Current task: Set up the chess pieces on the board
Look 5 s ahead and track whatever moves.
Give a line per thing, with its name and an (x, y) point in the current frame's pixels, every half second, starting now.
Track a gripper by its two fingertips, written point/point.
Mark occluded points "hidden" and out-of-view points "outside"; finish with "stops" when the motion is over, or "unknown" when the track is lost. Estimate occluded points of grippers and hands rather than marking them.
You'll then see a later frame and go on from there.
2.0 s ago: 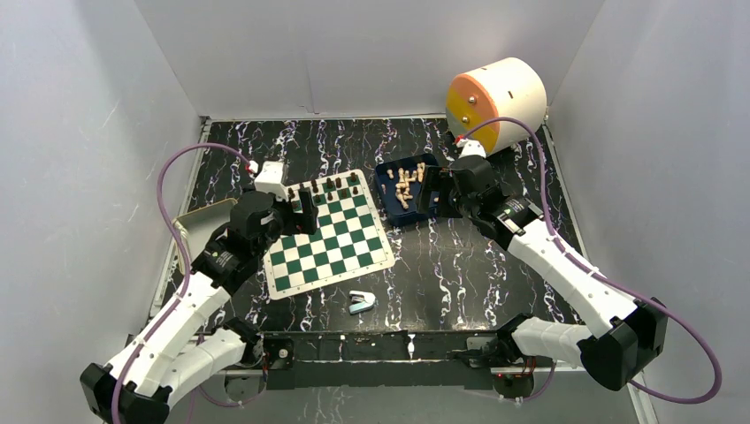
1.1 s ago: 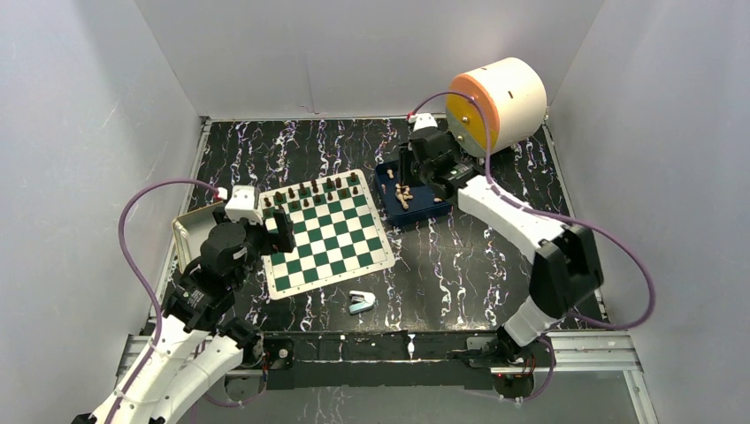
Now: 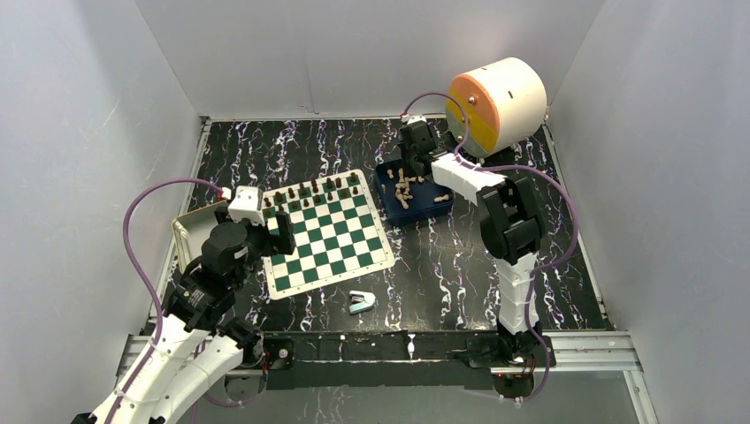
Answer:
robot's right gripper: (408, 170)/(414, 169) (413, 175)/(419, 174) (416, 175)/(418, 174) (413, 171)/(419, 169) (412, 167)/(418, 166) (414, 173)/(418, 172) (416, 171)/(419, 171) (408, 162)/(411, 161) (370, 209)/(373, 207) (372, 235)/(375, 233) (373, 240)/(376, 239)

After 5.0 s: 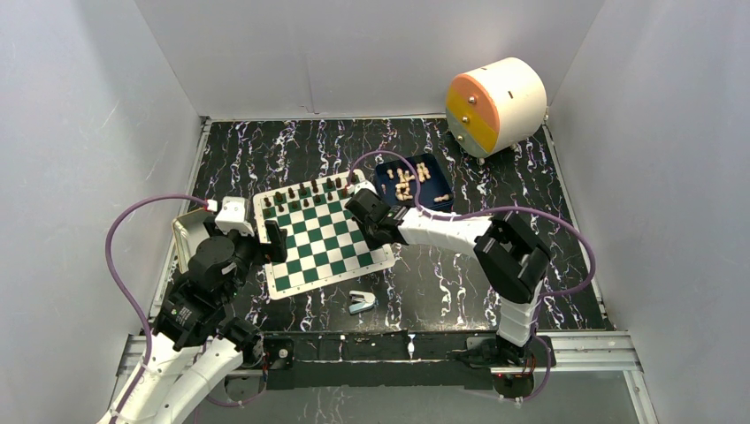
robot's right gripper: (373, 240)/(376, 239) (374, 242)/(377, 241) (373, 241)/(376, 240) (371, 243)/(379, 239) (365, 231)/(374, 227) (400, 179)/(408, 177) (406, 180)/(413, 179) (403, 168)/(410, 167) stops

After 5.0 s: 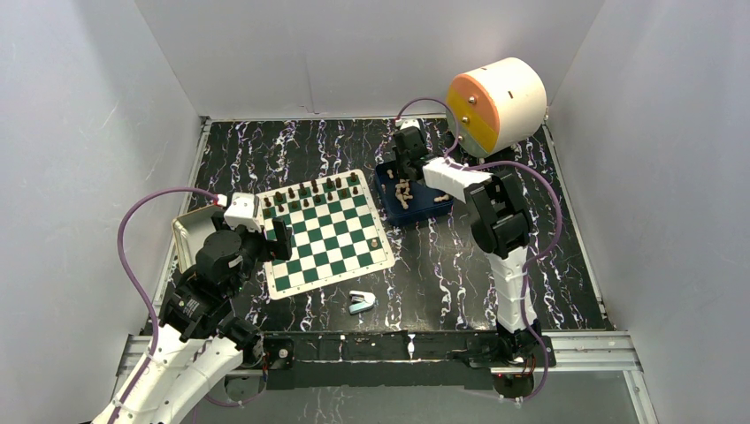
robot's right gripper: (406, 170)/(410, 170) (408, 159)/(411, 159) (393, 180)/(396, 179) (364, 216)/(367, 214) (359, 237)/(362, 236) (361, 243)/(364, 242) (359, 242)/(363, 241) (356, 244)/(366, 240) (356, 225)/(366, 221) (400, 183)/(408, 181) (391, 185)/(400, 183)

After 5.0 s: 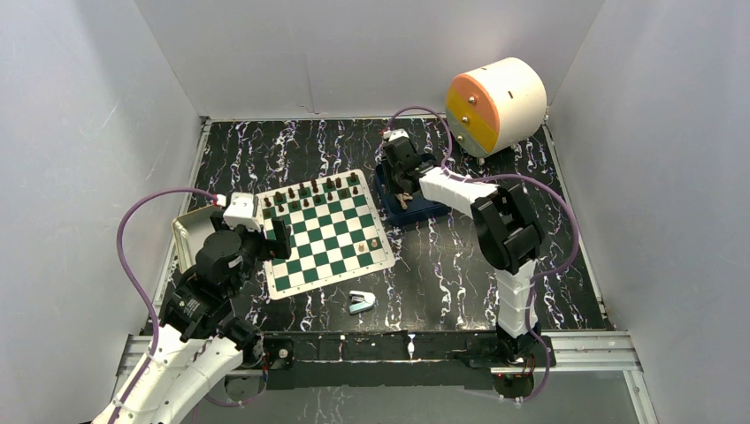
robot's right gripper: (392, 186)/(400, 184) (394, 189)/(402, 187) (397, 189)/(401, 188) (399, 185)/(403, 184) (385, 178)/(389, 177) (355, 216)/(359, 215) (344, 242)/(347, 240) (344, 250)/(348, 248) (345, 248)/(348, 246) (344, 248)/(349, 245) (341, 247)/(351, 240)

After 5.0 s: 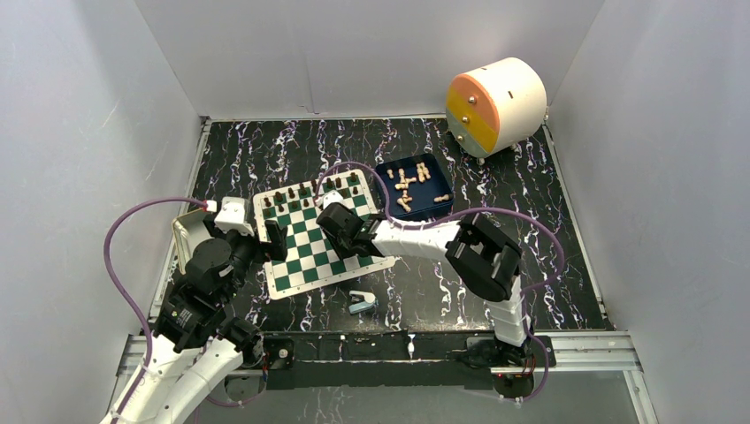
light wooden pawn: (421, 169) (421, 169) hidden hidden hidden hidden hidden hidden (375, 210) (369, 216) (366, 220)
robot's left gripper: (247, 221)/(286, 224) (250, 221)/(290, 225) (251, 220)/(291, 225) (251, 220)/(290, 225) (250, 221)/(289, 226) (250, 221)/(289, 226) (252, 222)/(291, 226) (279, 218)/(310, 219) (325, 213)/(345, 208) (348, 216)/(364, 210) (355, 218)/(366, 214)
robot's right gripper: (341, 248)/(351, 241) (365, 201)/(372, 198) (409, 179)/(417, 177) (414, 178)/(422, 175) (415, 173)/(422, 171) (419, 174)/(426, 172) (419, 175)/(424, 174) (414, 170)/(419, 169) (387, 205)/(390, 202) (369, 223)/(371, 218) (366, 224)/(368, 220)

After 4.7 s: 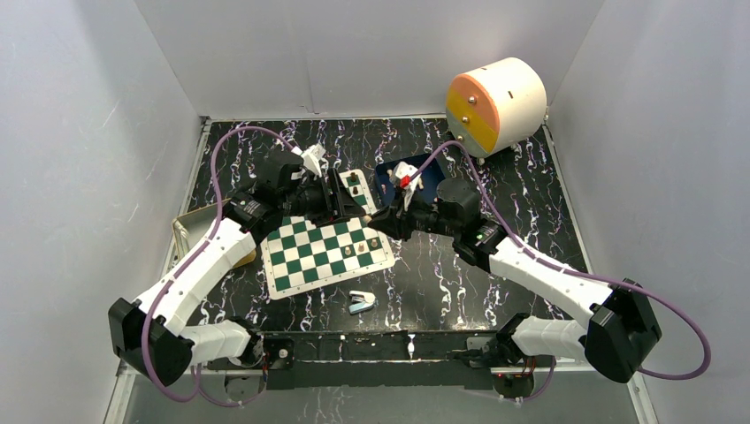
light wooden pawn: (367, 219) (366, 220) (360, 221) (335, 218) hidden hidden hidden hidden hidden hidden hidden
robot's left gripper: (351, 217)/(365, 212) (356, 218)/(365, 215) (359, 218)/(363, 217) (330, 217)/(334, 217) (313, 239)/(317, 239) (321, 246)/(326, 247) (328, 249)/(332, 249) (329, 253)/(333, 254) stops
robot's right gripper: (367, 222)/(370, 218) (365, 224)/(368, 220) (368, 224)/(371, 220) (387, 227)/(391, 223) (399, 229)/(404, 227) (401, 228)/(406, 226) stops

